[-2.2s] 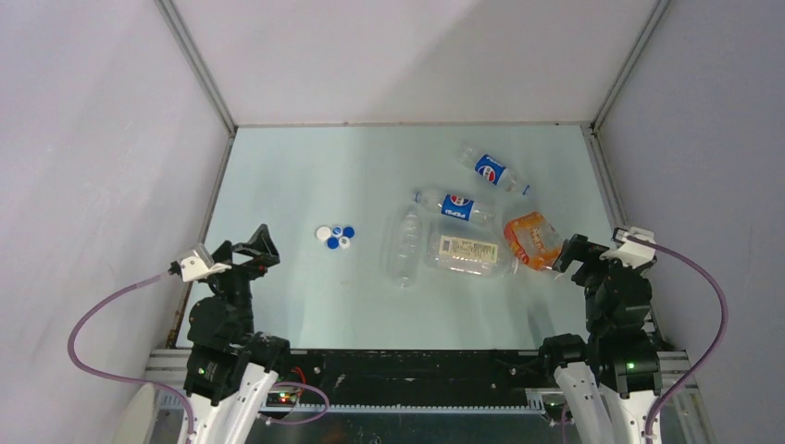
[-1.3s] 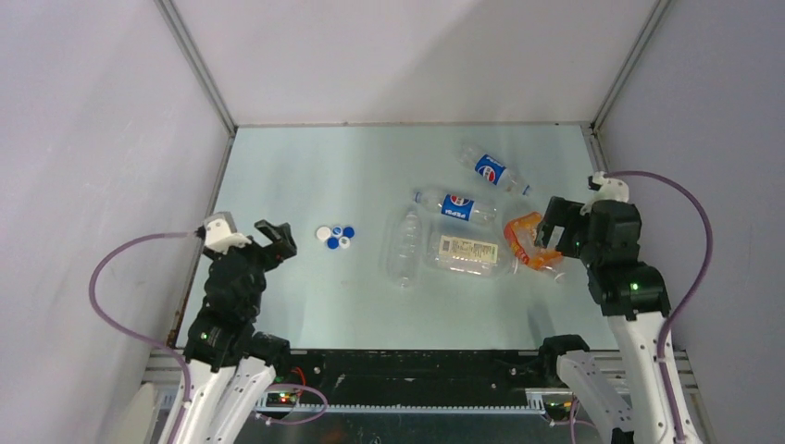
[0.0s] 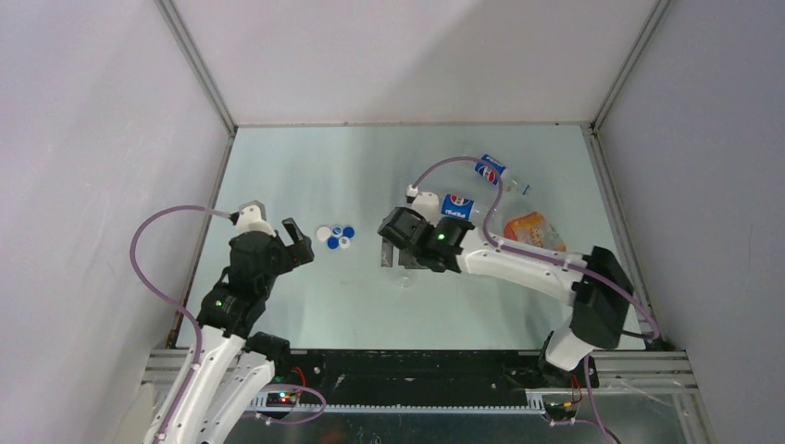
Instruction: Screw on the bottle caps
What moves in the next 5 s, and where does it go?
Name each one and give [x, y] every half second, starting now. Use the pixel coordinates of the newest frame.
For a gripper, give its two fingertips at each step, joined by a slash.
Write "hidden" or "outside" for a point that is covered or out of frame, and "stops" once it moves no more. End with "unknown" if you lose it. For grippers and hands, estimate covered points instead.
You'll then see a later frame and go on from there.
clear unlabeled plastic bottle: [405, 248] [405, 248] [405, 248] [399, 263] [399, 282] [406, 295] stops
robot's left gripper: [273, 251]/[308, 239] [274, 255]/[308, 244] [275, 253]/[309, 242] [280, 257]/[314, 247] [296, 246]/[329, 237] [316, 236]/[337, 231] [328, 228]/[340, 225] [330, 233]/[341, 231] [330, 229]/[345, 226] stops
robot's right gripper: [391, 255]/[429, 256] [391, 261]/[426, 264] [391, 264]/[419, 266] [387, 284]/[408, 278] [405, 311]/[422, 297] [409, 315]/[425, 300] stops

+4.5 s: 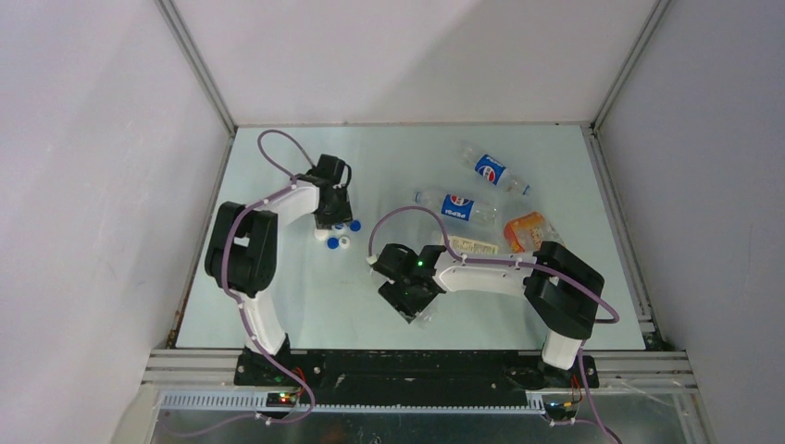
clear unlabeled plastic bottle: [406, 296] [406, 296] [407, 293] [408, 291] [410, 289] [411, 287] [412, 285] [413, 283] [414, 280] stops
white cap with blue logo: [339, 227] [339, 228] [342, 229] [346, 230] [350, 231] [354, 232] [357, 233] [361, 234] [365, 235] [369, 236] [373, 237]
robot's left gripper: [331, 228]/[347, 224] [333, 229]/[346, 226] [337, 224]/[344, 223] [346, 201]/[353, 201] [364, 206]/[369, 207] [364, 205]/[368, 205] [366, 211]/[370, 211] [364, 218]/[368, 218] [369, 217]/[372, 216] [370, 223]/[373, 222] [373, 223]/[376, 223]
robot's right gripper: [408, 317]/[424, 301] [408, 317]/[423, 301] [406, 316]/[421, 300] [408, 277]/[425, 259] [416, 264]/[433, 244] [423, 263]/[439, 242] [424, 265]/[439, 243] [425, 265]/[439, 243] [425, 261]/[439, 240] [430, 251]/[444, 232] [433, 253]/[447, 233]

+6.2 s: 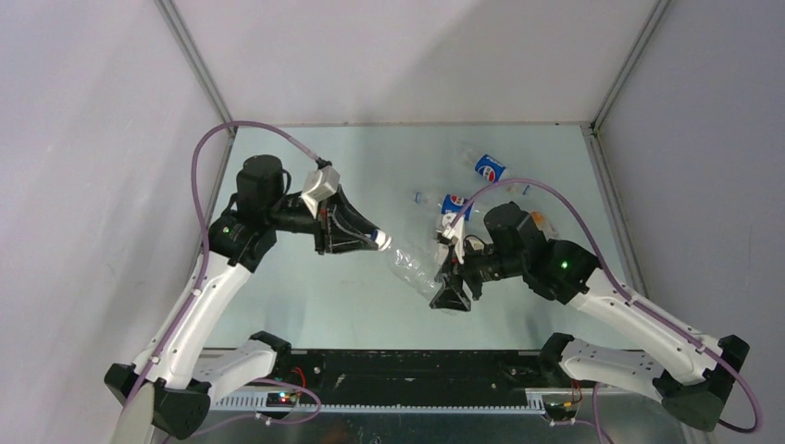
clear unlabeled plastic bottle: [420, 271] [423, 269] [427, 267] [432, 262] [438, 257] [449, 242] [457, 223] [454, 222] [438, 225] [418, 230] [397, 235]
white cap with blue logo: [381, 239] [384, 242] [386, 244] [385, 237] [383, 229] hidden hidden [379, 266] hidden hidden hidden
robot's left gripper: [381, 237]/[380, 246] [385, 242]/[383, 249] [385, 242]/[384, 249] [385, 250]/[384, 258] [385, 239]/[386, 246] [376, 226]/[382, 229] [374, 262]/[381, 263] [362, 258]/[389, 259] [365, 218]/[390, 224] [395, 227]/[406, 246] [400, 227]/[407, 246]
robot's right gripper: [429, 302]/[433, 280] [431, 301]/[437, 278] [439, 284]/[447, 259] [436, 300]/[442, 276] [439, 298]/[446, 276] [457, 276]/[474, 258] [453, 253]/[474, 241] [445, 251]/[466, 243] [420, 256]/[438, 249] [393, 266]/[406, 254] [384, 268]/[395, 255]

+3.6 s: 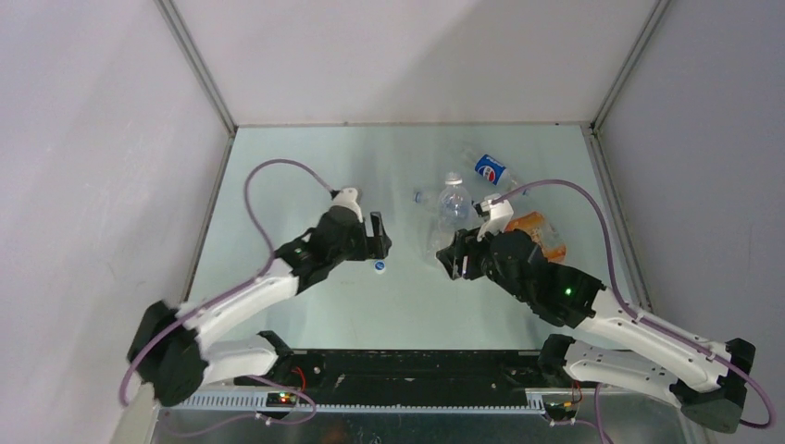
clear unlabeled plastic bottle: [453, 222] [433, 227] [412, 231] [391, 236] [367, 241] [342, 247] [309, 260] [303, 265] [304, 265] [315, 268] [347, 266]
robot's left gripper: [360, 242]/[390, 242] [376, 219]/[397, 230] [398, 228]/[406, 249] [405, 230]/[411, 246] [404, 238]/[407, 245] [346, 237]/[359, 245] [309, 248]/[324, 256] [302, 252]/[318, 261] [303, 253]/[319, 262] [316, 255]/[330, 266] [356, 256]/[365, 271]
robot's right gripper: [439, 252]/[460, 245] [410, 258]/[426, 250] [390, 266]/[402, 254] [381, 275]/[391, 261] [378, 277]/[390, 261] [388, 276]/[413, 258] [361, 273]/[384, 259] [377, 271]/[397, 261] [373, 269]/[388, 262] [393, 273]/[400, 269] [413, 247]/[419, 241]

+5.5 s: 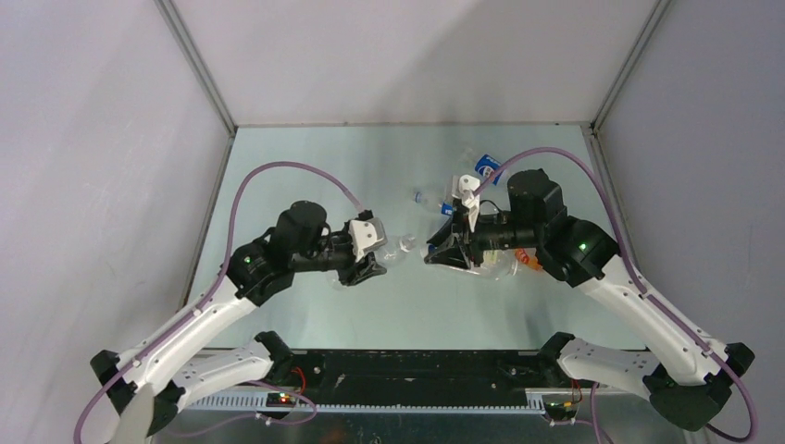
clear unlabeled plastic bottle: [370, 261] [380, 266] [380, 270] [378, 273] [376, 273] [371, 263] [368, 261] [373, 262] [378, 264] [390, 276] [393, 276]
white cap with blue logo: [428, 255] [427, 251] [424, 253] [422, 258] [417, 257] [408, 244] [402, 239] [407, 240] [412, 240] [423, 253] [426, 253]
robot's left gripper: [381, 252]/[386, 269] [389, 258]/[392, 277] [390, 264]/[392, 282] [390, 269]/[392, 287] [389, 268]/[392, 285] [383, 252]/[390, 268] [376, 249]/[385, 264] [385, 242]/[394, 257] [391, 256]/[399, 271] [403, 270]/[407, 286] [406, 269]/[410, 286]
robot's right gripper: [426, 255]/[427, 244] [424, 256]/[424, 245] [421, 257]/[419, 246] [422, 264]/[419, 252] [417, 261]/[415, 251] [409, 242]/[412, 235] [402, 234]/[409, 234] [398, 232]/[417, 232] [414, 239]/[433, 217] [429, 262]/[431, 233] [427, 260]/[427, 243]

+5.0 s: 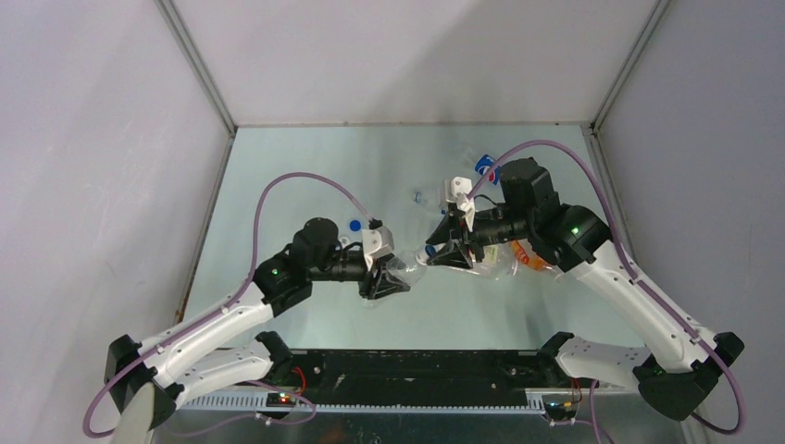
clear unlabeled plastic bottle: [394, 276] [391, 277] [382, 267] [375, 257] [379, 261] [387, 270] [388, 272] [385, 273] [372, 260] [383, 266] [392, 271]
white cap with blue logo: [427, 253] [424, 256] [414, 247] [407, 238] [412, 243] [422, 254] [424, 257] [420, 258] [404, 248] [417, 252] [427, 261]
robot's left gripper: [407, 269]/[410, 286] [404, 273]/[407, 290] [392, 258]/[399, 274] [384, 247]/[392, 263] [387, 254]/[394, 270] [399, 265]/[401, 283] [399, 270]/[401, 287] [398, 271]/[400, 288] [381, 254]/[388, 270] [387, 259]/[393, 276] [401, 268]/[403, 286]
robot's right gripper: [427, 260]/[427, 243] [427, 261]/[426, 249] [415, 245]/[419, 237] [405, 235]/[419, 232] [420, 242]/[437, 220] [432, 270]/[432, 238] [426, 271]/[424, 246] [420, 263]/[419, 253] [406, 247]/[411, 243] [423, 261]/[429, 236] [433, 271]/[430, 244]

